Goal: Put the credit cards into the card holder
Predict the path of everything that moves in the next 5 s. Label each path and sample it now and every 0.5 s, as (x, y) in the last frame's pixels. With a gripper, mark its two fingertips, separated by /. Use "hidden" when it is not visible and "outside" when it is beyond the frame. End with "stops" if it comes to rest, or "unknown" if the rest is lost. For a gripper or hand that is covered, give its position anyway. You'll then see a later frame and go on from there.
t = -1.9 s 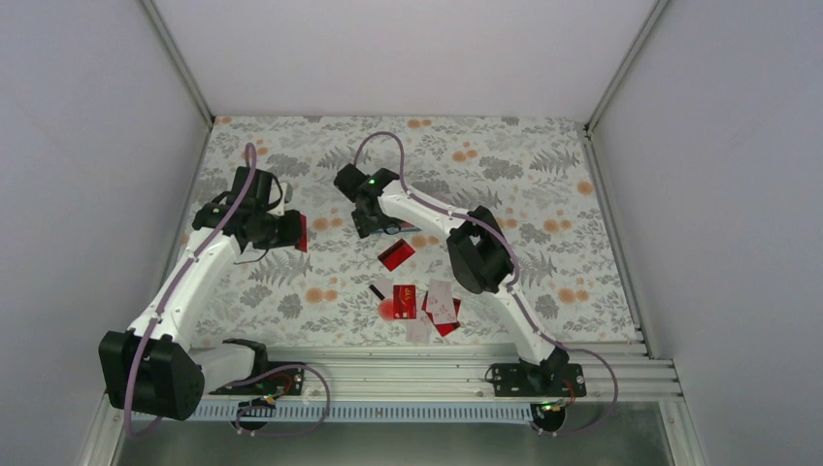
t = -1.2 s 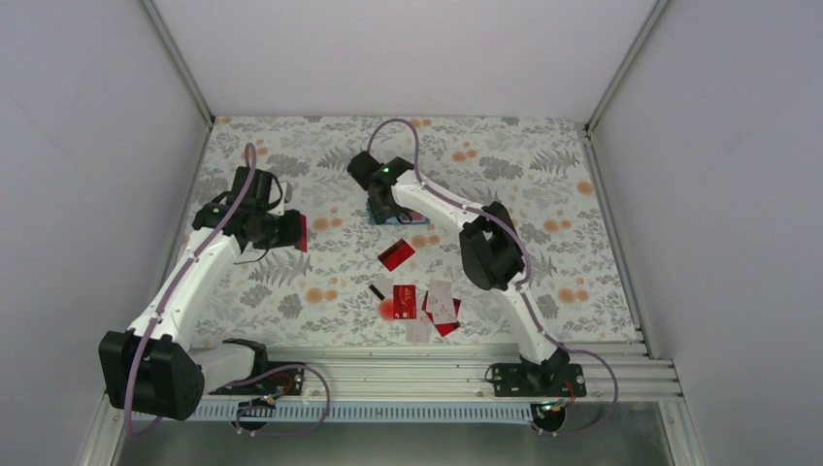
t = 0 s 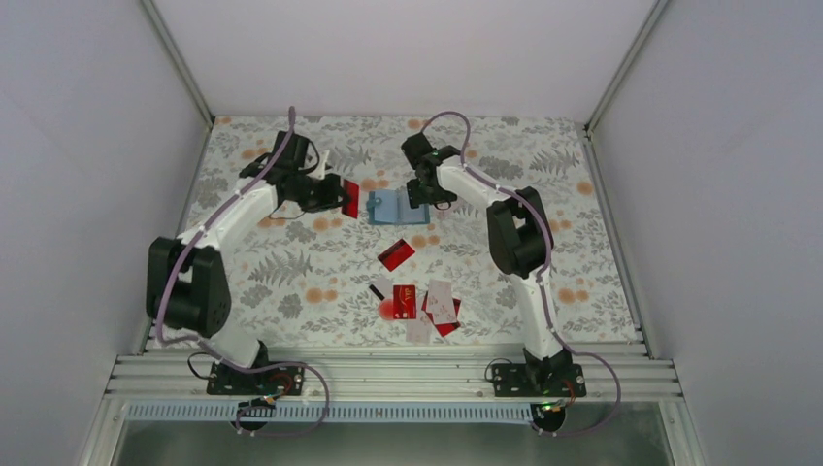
red credit card: (350, 198) (379, 198) (393, 199) (396, 200) (398, 202) (400, 203) (402, 204) (405, 205) stops
robot's left gripper: (348, 200)/(349, 200) (380, 195)/(381, 195) (397, 195)/(398, 195) (395, 201)/(395, 200) (397, 202)/(398, 202) (400, 206)/(401, 206) (401, 202)/(401, 201) (405, 208)/(406, 207) stops
robot's right gripper: (419, 200)/(445, 196) (421, 205)/(447, 201) (421, 205)/(446, 202) (420, 206)/(444, 203) (420, 206)/(445, 204) (423, 211)/(448, 209) (423, 211)/(448, 209) (423, 211)/(448, 209) (426, 214)/(451, 213) (435, 214)/(454, 215) (436, 215)/(450, 215)

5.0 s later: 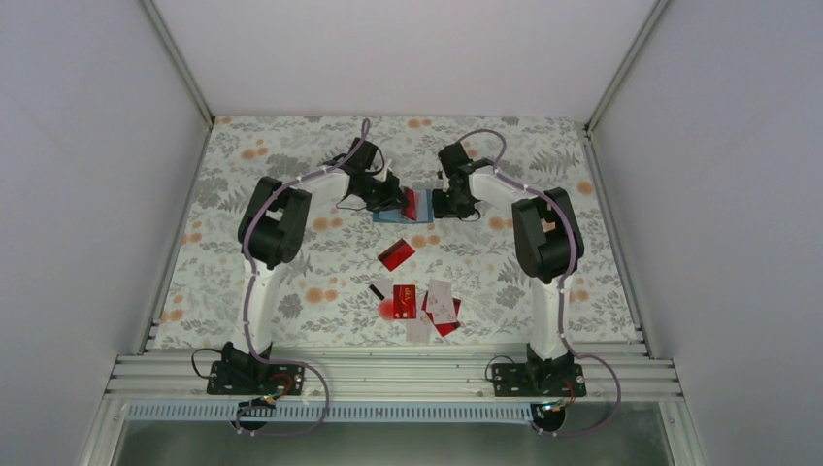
robot's left gripper: (409, 205)/(409, 205) (409, 205)/(409, 205) (410, 204)/(411, 204) (412, 203)/(412, 203) (415, 204)/(416, 204) (415, 206)/(422, 203) (400, 211)/(422, 208) (376, 191)/(405, 197) (369, 165)/(394, 178) (372, 174)/(389, 186) (374, 177)/(395, 192)
robot's right gripper: (436, 214)/(449, 214) (428, 201)/(437, 202) (427, 208)/(432, 208) (427, 211)/(432, 211) (427, 211)/(432, 212) (429, 214)/(435, 214) (435, 206)/(444, 206) (440, 208)/(452, 210) (444, 205)/(457, 207) (449, 203)/(462, 205) (449, 200)/(462, 202)

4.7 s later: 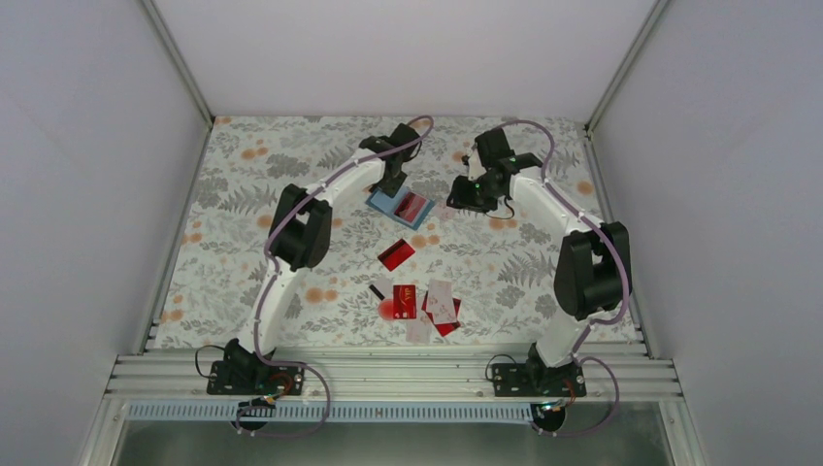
red credit card: (411, 207) (410, 206) (409, 206) (408, 206) (408, 205) (403, 203) (394, 212) (389, 224) (385, 231) (383, 235) (382, 238)
blue card holder: (401, 205) (400, 205) (399, 204) (398, 203) (398, 203) (392, 206) (386, 219) (380, 231) (375, 236) stops
robot's left gripper: (371, 175)/(389, 187) (374, 179)/(393, 193) (372, 180)/(387, 191) (372, 175)/(383, 183) (377, 179)/(378, 179) (365, 206)/(366, 206) (366, 229)/(367, 229) (338, 246)/(339, 246) (328, 241)/(329, 242) (331, 240)/(332, 241) (334, 238)/(335, 238)
robot's right gripper: (449, 202)/(462, 205) (450, 200)/(463, 202) (451, 200)/(464, 202) (452, 201)/(465, 203) (453, 201)/(465, 203) (444, 206)/(458, 209) (419, 207)/(435, 214) (405, 206)/(420, 212) (391, 216)/(404, 223) (391, 225)/(401, 235) (389, 222)/(399, 234)

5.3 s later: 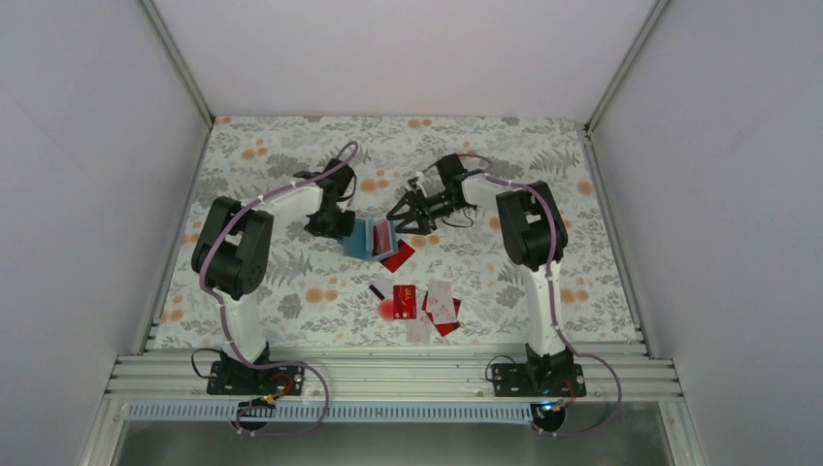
red credit card: (382, 238) (376, 247) hidden hidden (371, 252) (370, 251) hidden hidden hidden hidden hidden
robot's left gripper: (340, 236)/(341, 236) (343, 241)/(344, 241) (342, 245)/(343, 246) (341, 246)/(342, 246) (342, 242)/(343, 242) (348, 233)/(349, 233) (357, 233)/(358, 233) (365, 238)/(370, 239) (364, 239)/(373, 240) (370, 244)/(372, 245) (364, 228)/(369, 228)
robot's right gripper: (387, 218)/(395, 231) (367, 223)/(375, 234) (352, 232)/(360, 242) (357, 215)/(366, 223) (391, 230)/(397, 232) (377, 240)/(382, 242) stops

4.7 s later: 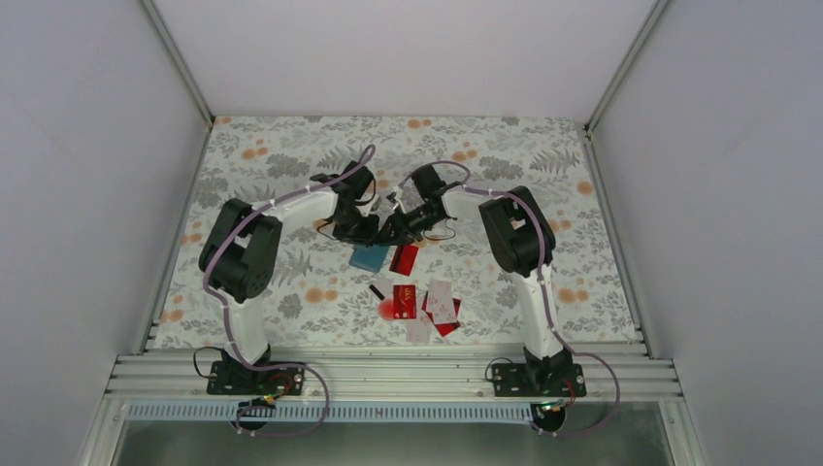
robot's left gripper: (370, 243)/(372, 244) (349, 228)/(356, 228) (355, 247)/(361, 247) (355, 241)/(359, 242) (357, 239)/(362, 240) (361, 241)/(365, 241) (362, 243)/(366, 243) (365, 243)/(369, 243) (365, 244)/(369, 244) (369, 251)/(373, 251) (359, 220)/(364, 221)

